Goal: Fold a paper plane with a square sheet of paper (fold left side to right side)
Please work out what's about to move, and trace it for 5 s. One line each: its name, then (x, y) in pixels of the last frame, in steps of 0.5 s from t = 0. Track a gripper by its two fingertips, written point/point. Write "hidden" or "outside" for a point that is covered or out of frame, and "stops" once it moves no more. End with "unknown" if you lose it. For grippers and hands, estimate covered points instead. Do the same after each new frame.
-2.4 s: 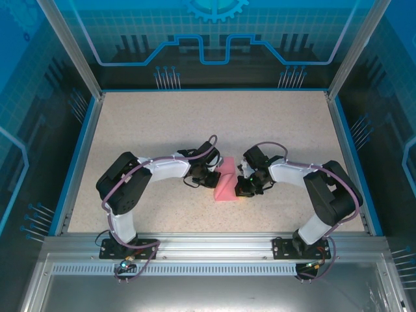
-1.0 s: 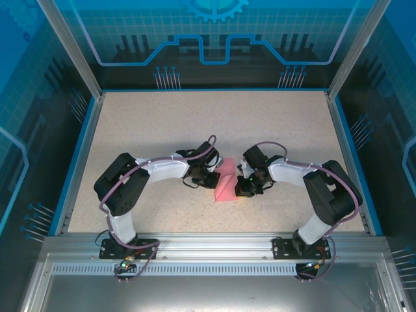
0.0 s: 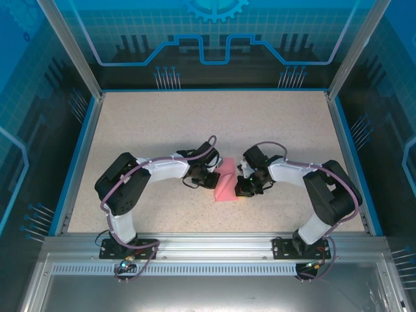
robot's right gripper: (237, 196)/(237, 196) (237, 196)/(237, 196) (237, 196)/(237, 196) (232, 188)/(232, 188) (228, 181)/(229, 182) (232, 182)/(232, 182) (224, 179)/(224, 179) (224, 180)/(225, 181) (227, 183)/(227, 183) stops

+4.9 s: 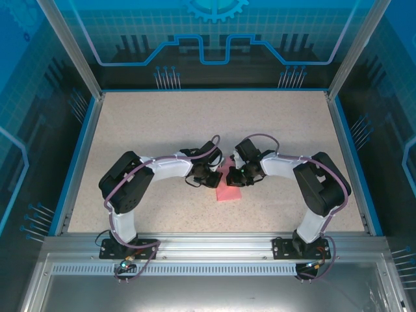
robot's left gripper: (215, 185)/(216, 185) (213, 182)/(218, 183) (222, 193)/(225, 193) (222, 195)/(225, 195) (219, 199)/(222, 199) (216, 202)/(216, 202) (221, 193)/(222, 193) (220, 197)/(220, 197) stops

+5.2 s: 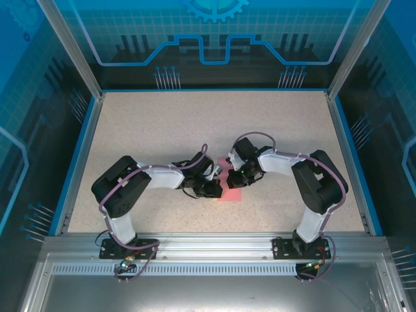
robot's left gripper: (220, 197)/(220, 197) (220, 197)/(221, 197) (220, 197)/(221, 197) (221, 197)/(221, 197) (226, 191)/(226, 191) (230, 191)/(231, 191) (225, 195)/(225, 195) (213, 199)/(213, 199) (205, 196)/(210, 196) (217, 182)/(223, 182) (222, 181)/(222, 181)
robot's right gripper: (230, 187)/(230, 187) (238, 183)/(239, 183) (247, 176)/(247, 176) (234, 184)/(234, 184) (235, 184)/(235, 184) (235, 184)/(235, 184) (235, 185)/(235, 185) (235, 185)/(235, 185) (235, 176)/(243, 176) (243, 178)/(255, 180) (239, 179)/(250, 182)

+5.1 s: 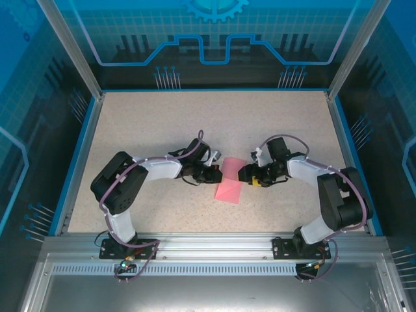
pink paper sheet: (231, 180) (233, 169) (236, 159) (229, 142) (222, 127) (221, 127) (222, 135) (220, 149) (216, 164) (211, 176) (221, 181)
robot's left gripper: (221, 181)/(222, 181) (219, 181)/(220, 181) (201, 167)/(213, 164) (202, 141)/(210, 140) (215, 140)/(218, 141) (217, 141)/(218, 141) (217, 147)/(217, 147) (214, 165)/(214, 165) (202, 176)/(202, 176) (210, 191)/(211, 192) (219, 191)/(228, 196)
robot's right gripper: (238, 180)/(249, 183) (232, 182)/(239, 185) (238, 167)/(238, 167) (237, 134)/(237, 134) (225, 135)/(225, 135) (225, 135)/(225, 135) (240, 134)/(244, 134) (278, 147)/(295, 152) (283, 150)/(302, 157) (282, 150)/(300, 157) (277, 151)/(295, 158)

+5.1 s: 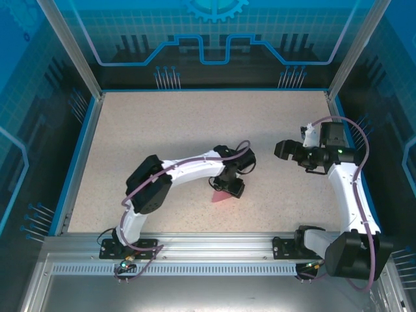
robot's left gripper: (224, 190)/(235, 195) (218, 178)/(233, 180) (205, 179)/(219, 176) (208, 186)/(220, 182) (213, 188)/(223, 185) (219, 186)/(220, 186) (221, 187)/(221, 187) (222, 187)/(222, 187) (221, 188)/(221, 188) (211, 180)/(218, 178) (234, 173)/(236, 172)
robot's right gripper: (276, 151)/(292, 158) (262, 155)/(275, 160) (234, 168)/(242, 170) (232, 168)/(240, 169) (233, 170)/(240, 171) (233, 167)/(242, 168) (226, 202)/(236, 193) (219, 212)/(228, 198) (221, 201)/(221, 201) (225, 201)/(225, 201) (225, 201)/(225, 201)

